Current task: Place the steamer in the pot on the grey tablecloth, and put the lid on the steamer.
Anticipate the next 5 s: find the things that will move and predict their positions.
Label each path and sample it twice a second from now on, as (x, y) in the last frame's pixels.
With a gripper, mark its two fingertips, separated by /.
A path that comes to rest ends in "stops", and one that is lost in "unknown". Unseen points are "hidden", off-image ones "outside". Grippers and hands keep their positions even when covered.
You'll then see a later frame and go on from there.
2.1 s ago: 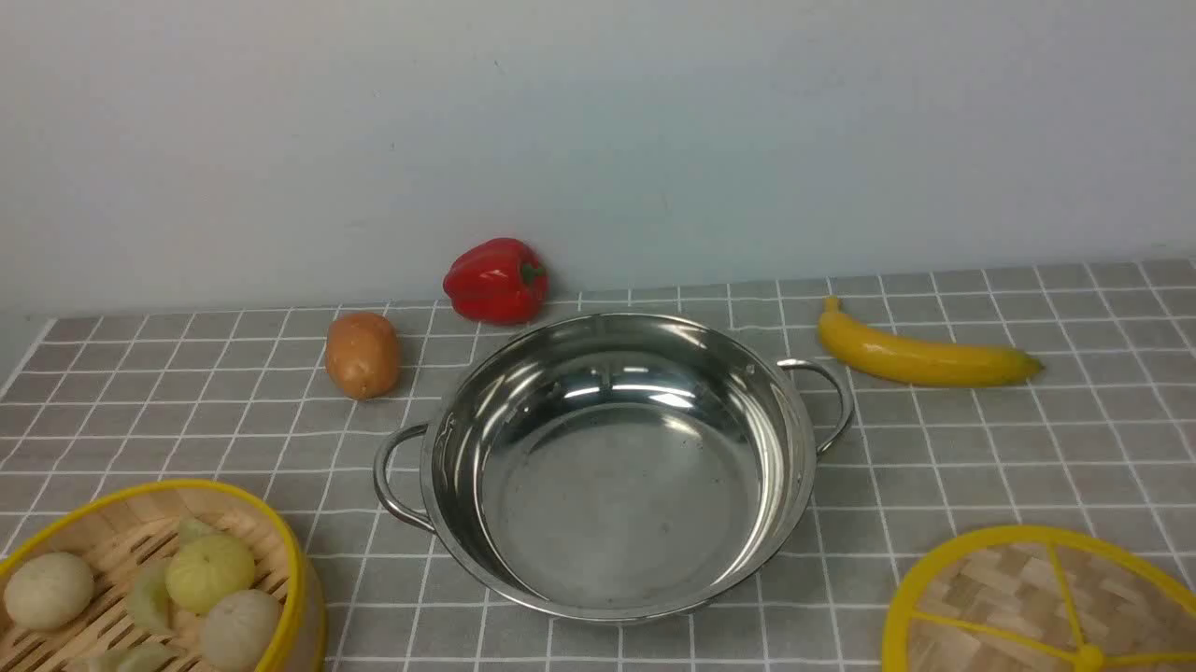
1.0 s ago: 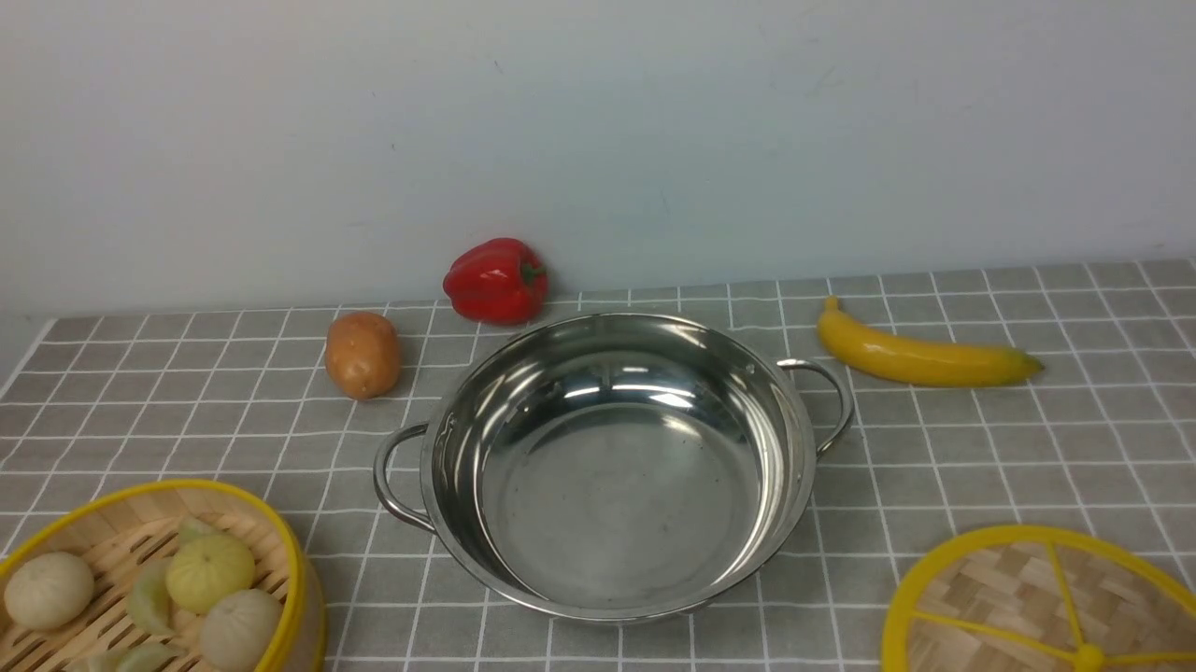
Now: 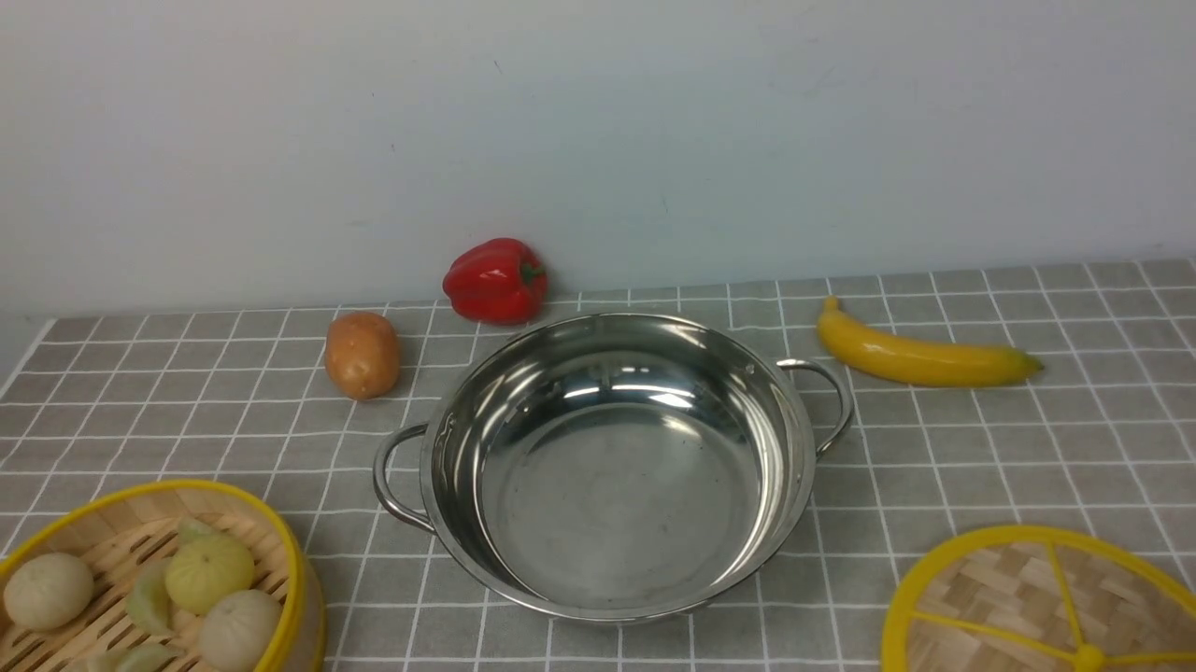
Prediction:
bamboo steamer with dumplings: (142, 629) (142, 629) (142, 629) (142, 629) (142, 629) (142, 629) (141, 606) (180, 462) (330, 359) (549, 372) (601, 444)
robot's left gripper: outside outside/(21, 572) (53, 655)/outside outside outside outside outside (125, 547)/(136, 557) (371, 443)/(376, 457) (583, 479)/(584, 493) (605, 526)/(606, 539)

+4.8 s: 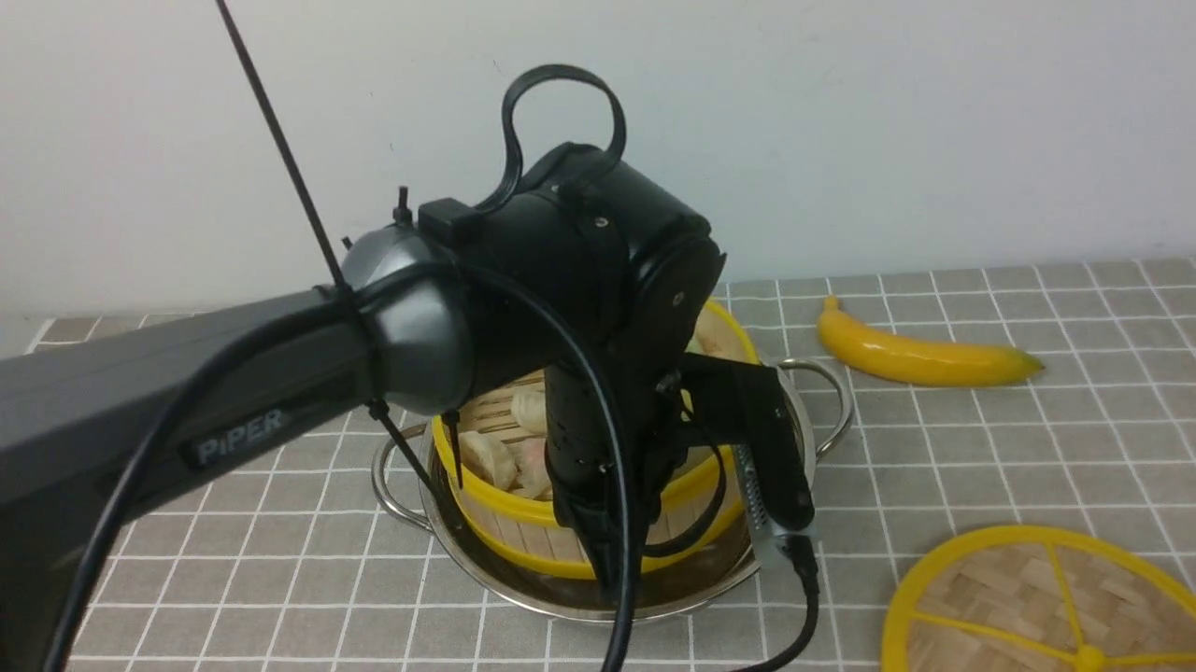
bamboo steamer with dumplings: (598, 435) (607, 461) stops
robot's left gripper: (603, 515)/(604, 529) (616, 540)/(617, 553) (616, 559)/(617, 572) (620, 558)/(622, 574) (608, 522)/(625, 598) (571, 416)/(599, 504) (532, 260)/(535, 265) (598, 160)/(598, 160) outside (32, 469)/(46, 468) outside

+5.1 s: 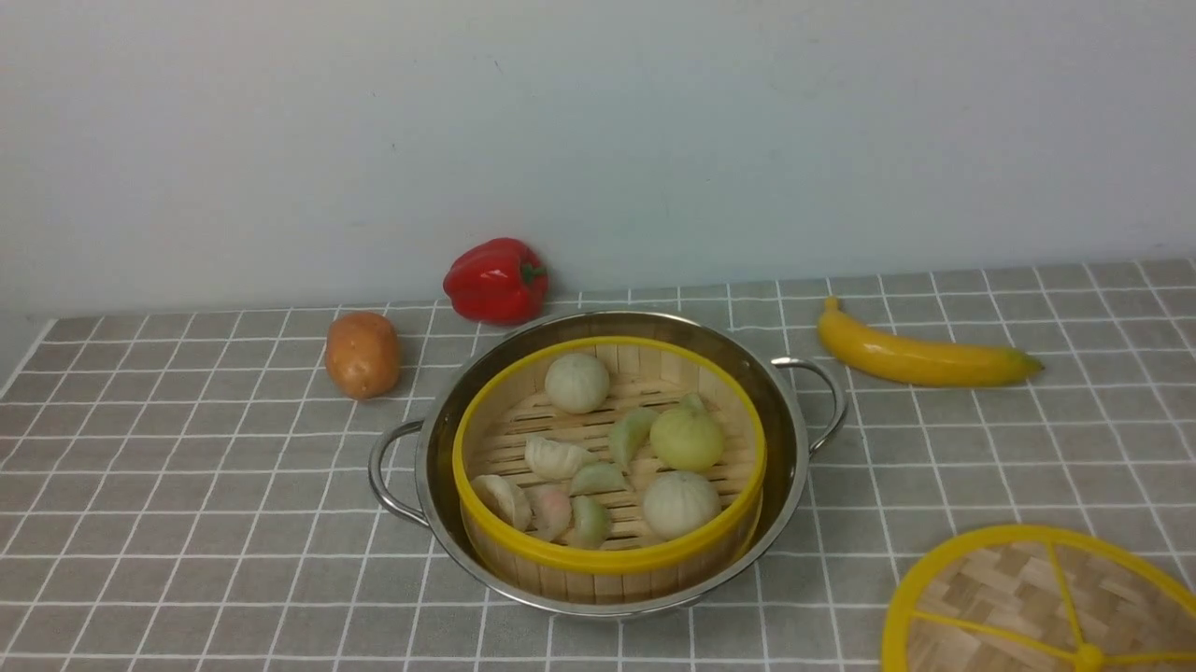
robot's right gripper: outside outside outside outside outside outside outside outside outside (1136, 663)/(1174, 643) (1087, 618)/(1124, 602)

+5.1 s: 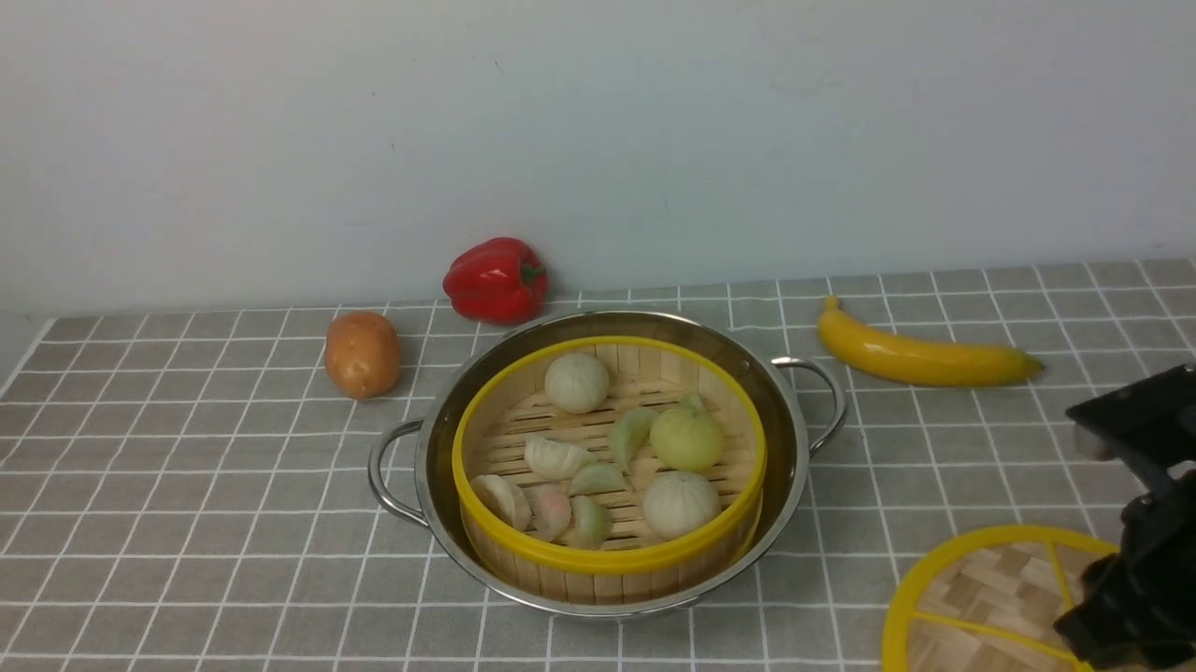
yellow-rimmed woven bamboo lid: (1078, 663) (1078, 663) (1077, 651) (1066, 565) (1007, 494) (851, 452) (695, 410) (615, 395) (610, 410) stops
robot's right gripper: (1091, 642)/(1128, 627) (1083, 662)/(1120, 648) outside/(1113, 660) (1086, 657)/(1109, 649) (1040, 365)/(1061, 352) (770, 326)/(776, 306) (656, 357)/(658, 334) (644, 369)/(644, 346) (632, 382)/(632, 358) (630, 375)/(629, 351) (622, 383)/(622, 360)

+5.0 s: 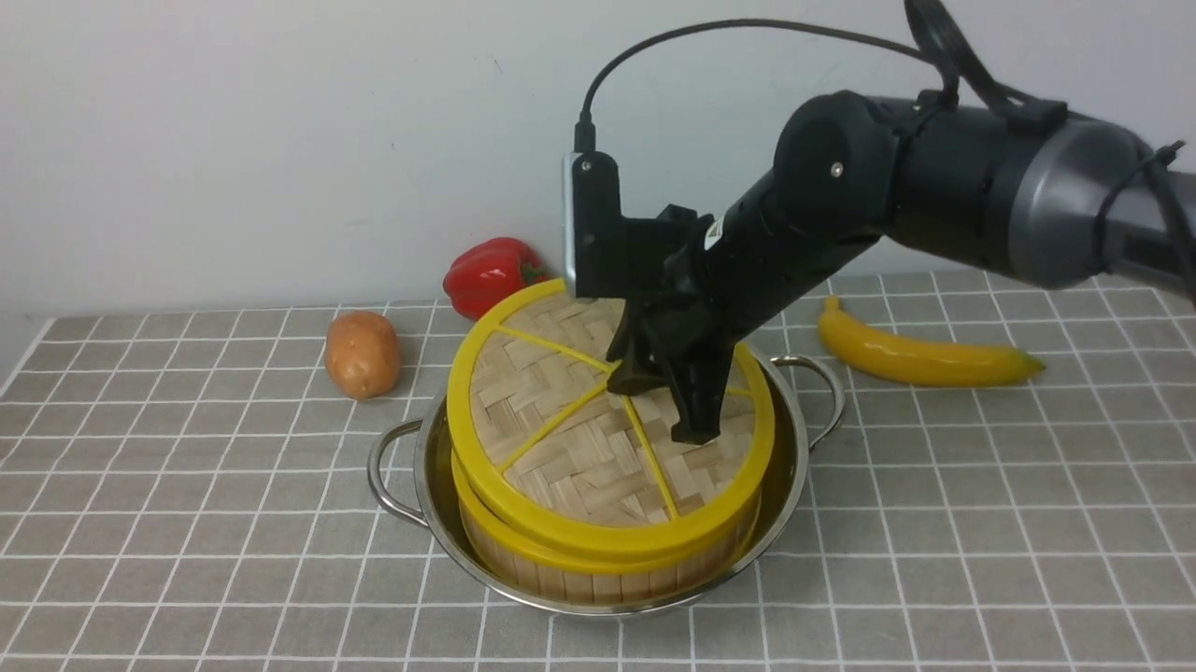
yellow-rimmed woven bamboo lid: (611, 418) (610, 435) (609, 439) (606, 425) (607, 429) (607, 440) stops
robot's right gripper: (621, 384)/(621, 361) (616, 406)/(615, 384) (615, 405)/(614, 383) (610, 384)/(608, 362) (610, 394)/(608, 373) (608, 401)/(607, 380) (607, 403)/(605, 372) (601, 316)/(611, 243) (670, 107)/(670, 107) (678, 143)/(680, 142) outside

